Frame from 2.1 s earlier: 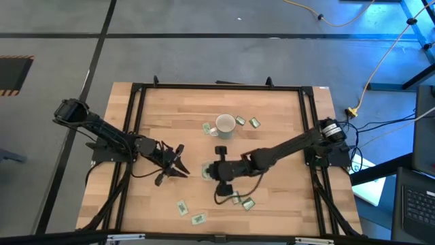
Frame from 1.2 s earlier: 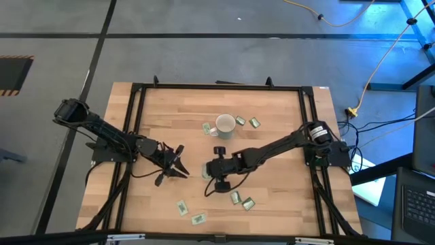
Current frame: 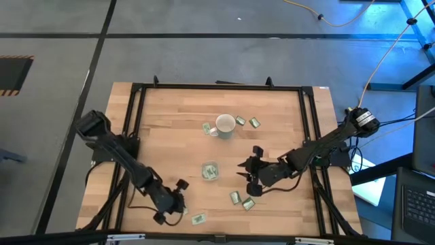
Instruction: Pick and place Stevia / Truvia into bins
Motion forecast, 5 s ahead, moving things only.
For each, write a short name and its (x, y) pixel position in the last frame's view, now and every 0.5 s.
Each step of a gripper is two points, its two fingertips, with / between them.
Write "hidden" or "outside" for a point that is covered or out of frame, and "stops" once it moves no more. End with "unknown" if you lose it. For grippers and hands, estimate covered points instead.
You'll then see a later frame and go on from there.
green sweetener packet: (182, 208) (182, 208) (182, 208) hidden hidden (212, 173) (211, 171) stops
robot's left gripper: (185, 208)/(183, 211) (185, 209)/(182, 214) (183, 208)/(181, 211) (183, 208)/(182, 209) (199, 191)/(199, 191) (213, 171)/(213, 171) (212, 170)/(212, 171) (208, 169)/(207, 173) (199, 182)/(198, 184) stops
robot's right gripper: (237, 173)/(238, 167) (237, 174)/(238, 167) (237, 174)/(238, 167) (237, 174)/(238, 167) (237, 174)/(238, 167) (238, 173)/(239, 167) (238, 173)/(239, 167) (238, 175)/(238, 168) (236, 195)/(236, 188) (236, 201)/(235, 196) (237, 198)/(237, 197)

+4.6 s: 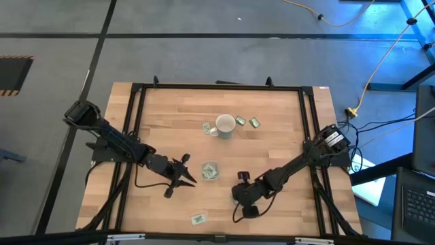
green sweetener packet: (235, 197) (235, 197) (235, 197) (235, 197) (235, 197) (235, 197) (235, 197) hidden (215, 182) (212, 177) (210, 172)
robot's right gripper: (237, 200)/(236, 196) (237, 197)/(237, 197) (238, 197)/(238, 197) (236, 195)/(236, 195) (236, 196)/(236, 195) (237, 199)/(236, 193) (237, 198)/(236, 194) (237, 197)/(237, 196) (224, 193)/(224, 192) (209, 172)/(209, 171) (209, 172)/(209, 171)

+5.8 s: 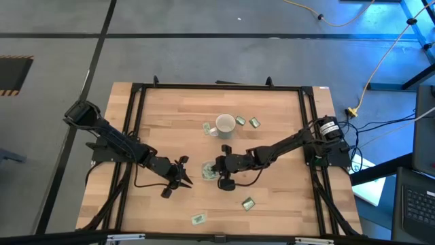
green sweetener packet: (249, 203) hidden hidden (249, 203) (249, 203) (245, 201) (228, 190) (211, 180) (210, 176) (210, 172) (210, 172)
robot's right gripper: (211, 170)/(211, 169) (212, 176)/(212, 171) (235, 209)/(234, 203) (252, 206)/(252, 201) (248, 205)/(247, 200) (248, 204)/(247, 202) (241, 203)/(241, 203) (212, 180)/(212, 179) (210, 171)/(210, 170) (211, 170)/(211, 170) (207, 176)/(207, 169)

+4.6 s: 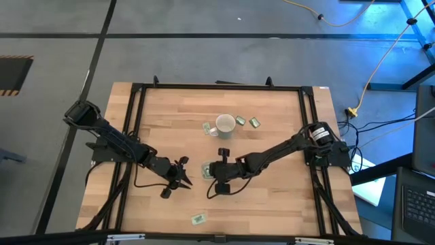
green sweetener packet: (198, 219) (198, 219) (198, 219) (198, 219) (198, 219) (198, 219) (205, 207) (211, 195) (215, 183) (211, 174) (211, 173)
robot's left gripper: (192, 186)/(191, 189) (193, 187)/(191, 190) (192, 195)/(187, 201) (193, 207)/(189, 212) (200, 217)/(197, 221) (198, 214)/(195, 218) (196, 214)/(195, 215) (195, 214)/(195, 214) (214, 179)/(214, 179) (208, 173)/(208, 173) (208, 168)/(208, 171)
robot's right gripper: (210, 171)/(210, 170) (209, 180)/(209, 173) (228, 190)/(228, 182) (229, 189)/(230, 181) (229, 188)/(230, 180) (229, 188)/(230, 181) (230, 188)/(230, 181) (231, 187)/(231, 180) (233, 186)/(233, 179) (236, 184)/(237, 177) (240, 180)/(241, 173)

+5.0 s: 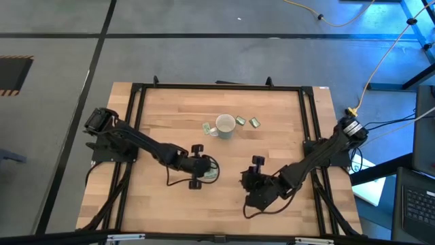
green sweetener packet: (254, 122) (254, 122) (254, 122) (253, 122) (253, 122) (249, 128) (240, 146) (221, 166) (208, 171) stops
robot's left gripper: (208, 168)/(208, 171) (208, 158)/(208, 162) (203, 156)/(202, 161) stops
robot's right gripper: (240, 180)/(241, 173) (254, 152)/(257, 146) (253, 134)/(257, 130) (256, 126)/(260, 123) (255, 128)/(258, 125) (256, 126)/(256, 126) (244, 151)/(244, 151) (225, 167)/(225, 167) (212, 173)/(212, 172) (214, 172)/(214, 170) (211, 171)/(211, 167)

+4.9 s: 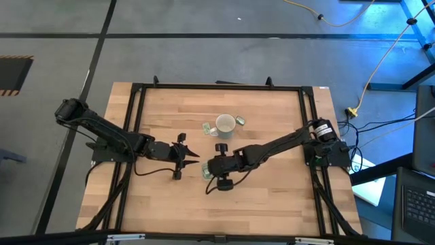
green sweetener packet: (207, 128) (207, 128) (207, 128) (207, 128) (207, 128) (207, 128) (207, 129) (206, 135) (208, 163) (208, 168) (210, 169)
robot's left gripper: (200, 157)/(199, 161) (199, 152)/(199, 156) (199, 136)/(200, 140) (200, 127)/(201, 132) (205, 127)/(206, 131) (208, 130)/(209, 133) (207, 131)/(207, 131) (206, 136)/(206, 136) (207, 164)/(207, 165) (207, 171)/(207, 172) (208, 168)/(207, 172)
robot's right gripper: (212, 170)/(212, 166) (227, 166)/(227, 161) (239, 161)/(239, 157) stops

